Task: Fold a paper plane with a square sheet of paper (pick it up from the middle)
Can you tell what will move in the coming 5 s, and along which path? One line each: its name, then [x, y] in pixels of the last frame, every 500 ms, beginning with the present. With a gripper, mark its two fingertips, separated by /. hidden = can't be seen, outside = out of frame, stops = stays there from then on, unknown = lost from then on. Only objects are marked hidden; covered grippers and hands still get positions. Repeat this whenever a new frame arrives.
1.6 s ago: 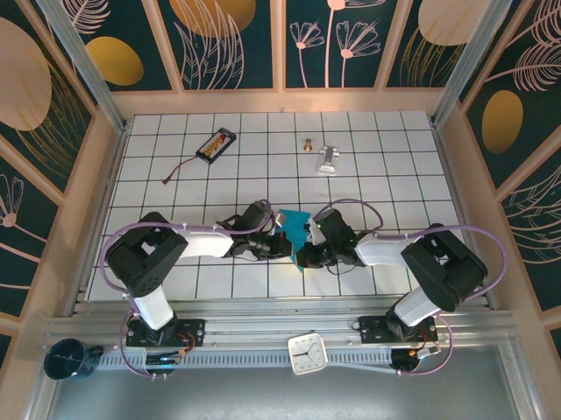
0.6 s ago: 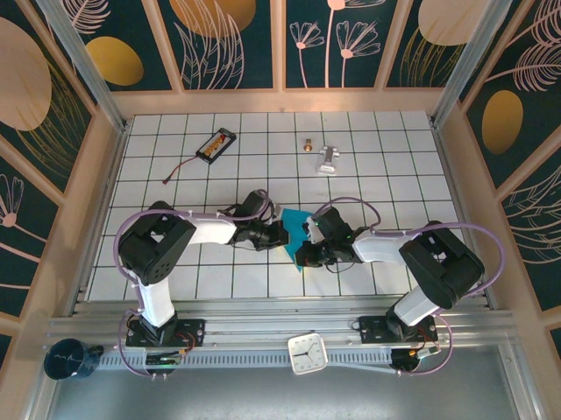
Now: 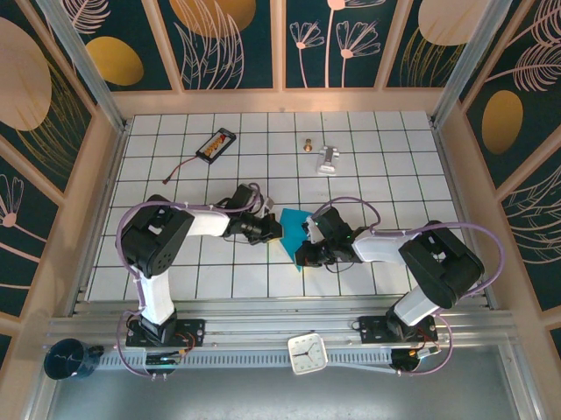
robot's left gripper: [281, 235]/[281, 235] [260, 223]/[262, 222] [266, 241]/[273, 238] [271, 247]/[280, 243] [277, 245]/[286, 240] [280, 243]/[289, 238] [283, 241]/[290, 237] [287, 238]/[287, 238] [280, 237]/[280, 237] stops
robot's right gripper: [298, 263]/[298, 263] [302, 265]/[302, 265] [306, 242]/[307, 242] [308, 246]/[308, 246] [309, 246]/[309, 246] [309, 246]/[309, 246] [309, 246]/[309, 246] [308, 246]/[308, 246] [292, 239]/[299, 237] [287, 254]/[298, 251] [286, 251]/[297, 248]

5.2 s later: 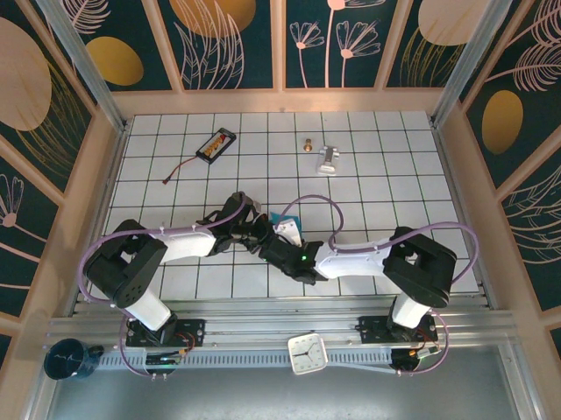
blue folded paper: [286, 237] [287, 237] [288, 236] [288, 236] [288, 238] [295, 245] [292, 247] [291, 248] [292, 250] [294, 251] [290, 249]
robot's left gripper: [280, 236]/[280, 236] [281, 237]/[281, 237] [282, 237]/[282, 237] [282, 238]/[282, 238] [281, 240]/[283, 238] [274, 235]/[281, 229] [276, 236]/[278, 234] [282, 239]/[282, 239] [281, 245]/[281, 245] [281, 247]/[281, 247] [277, 249]/[277, 249]
robot's right gripper: [287, 249]/[296, 246] [290, 248]/[295, 246] [291, 248]/[297, 246] [294, 247]/[294, 246] [296, 248]/[296, 248] [299, 253]/[299, 253] [296, 253]/[296, 253] [297, 255]/[297, 255] stops

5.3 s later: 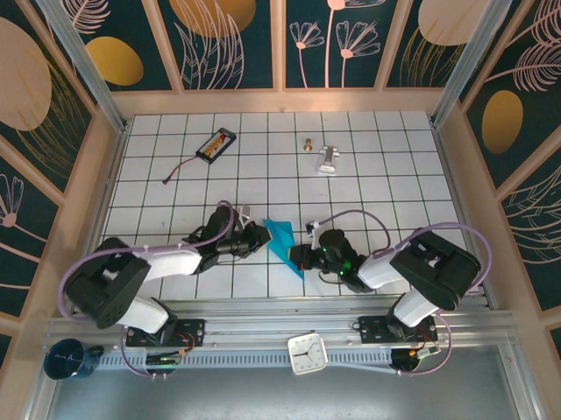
blue folded paper: [282, 244] [275, 249] stops
robot's left gripper: [271, 237]/[272, 237] [266, 240]/[266, 240] [263, 247]/[263, 247] [263, 245]/[263, 245] [273, 233]/[273, 233] [278, 240]/[278, 240] [277, 240]/[277, 240] [273, 240]/[273, 240] [271, 239]/[272, 238] [278, 237]/[282, 235] [280, 238]/[283, 236]
robot's right gripper: [289, 251]/[290, 251] [280, 254]/[281, 254] [283, 255]/[283, 255] [282, 255]/[282, 255] stops

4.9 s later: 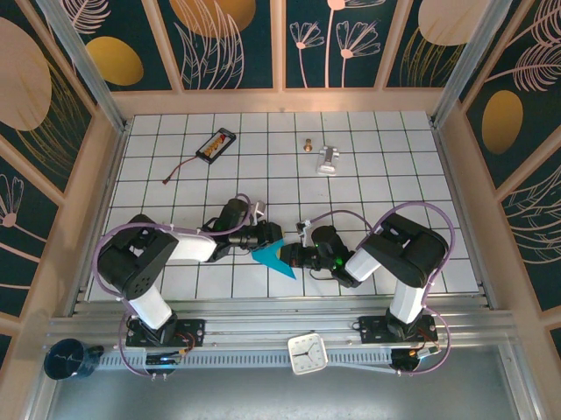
blue folded paper: [272, 249] [272, 249] [271, 249] [270, 249] [271, 248] [272, 246] [273, 244] [271, 242] [269, 240] [266, 239] [263, 239]
robot's left gripper: [280, 237]/[284, 235] [274, 242]/[277, 240] [270, 244]/[273, 242] [270, 244]/[271, 243] [270, 244]/[271, 243] [268, 243]/[271, 241] [261, 236]/[267, 233] [260, 243]/[266, 241] stops

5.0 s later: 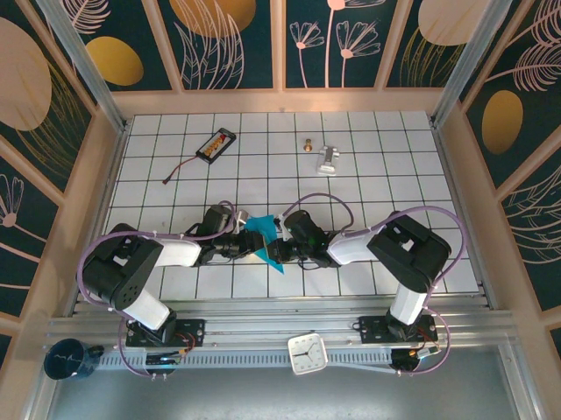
robot's left gripper: [260, 247]/[265, 245] [260, 245]/[265, 243] [271, 237]/[274, 236] stops
robot's right gripper: [269, 252]/[270, 251] [275, 251]/[275, 251] [276, 254]/[276, 254] [276, 254]/[276, 254] [276, 254]/[276, 254] [276, 252]/[278, 253] [275, 250]/[277, 251] [276, 247]/[281, 248] [278, 254]/[284, 255] [279, 261]/[284, 261] [275, 260]/[276, 260]

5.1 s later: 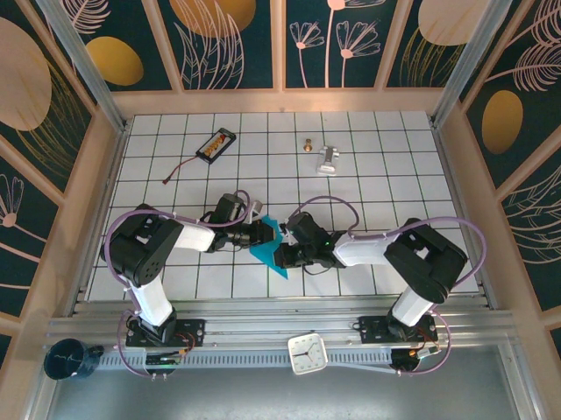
robot's right gripper: [276, 260]/[277, 260] [279, 258]/[284, 258] [280, 263]/[287, 261] [282, 267]/[289, 265] [285, 266]/[287, 265] [286, 265]/[286, 265] [286, 266]/[286, 266] [286, 267]/[289, 267] [283, 260]/[287, 260] [275, 257]/[278, 256] [280, 260]/[282, 259]

